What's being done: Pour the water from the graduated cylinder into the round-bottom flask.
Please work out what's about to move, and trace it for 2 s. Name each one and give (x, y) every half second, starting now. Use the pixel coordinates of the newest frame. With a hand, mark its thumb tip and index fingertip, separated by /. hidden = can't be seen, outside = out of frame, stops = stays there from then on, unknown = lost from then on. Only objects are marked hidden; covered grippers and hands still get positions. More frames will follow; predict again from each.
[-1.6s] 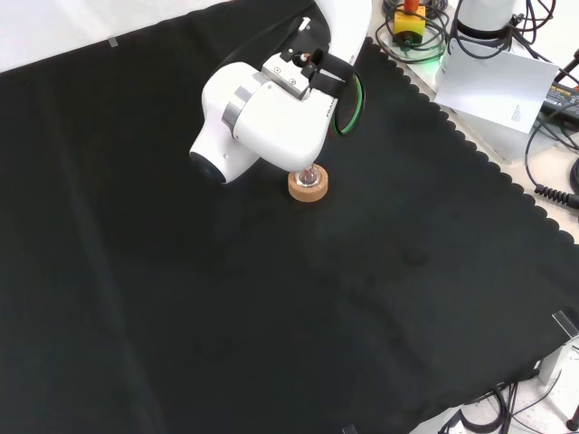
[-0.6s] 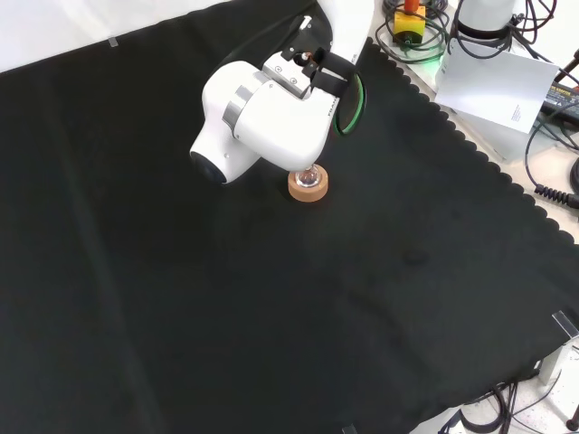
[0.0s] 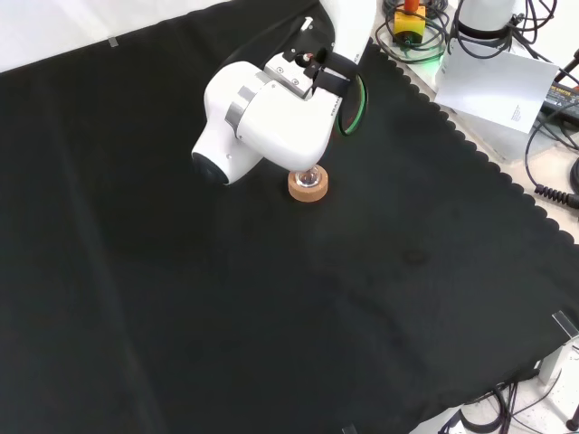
white and black robot hand: (301, 128)/(320, 105) (302, 124)/(326, 102) (298, 116)/(323, 96) (293, 108)/(321, 89) (289, 101)/(319, 84)

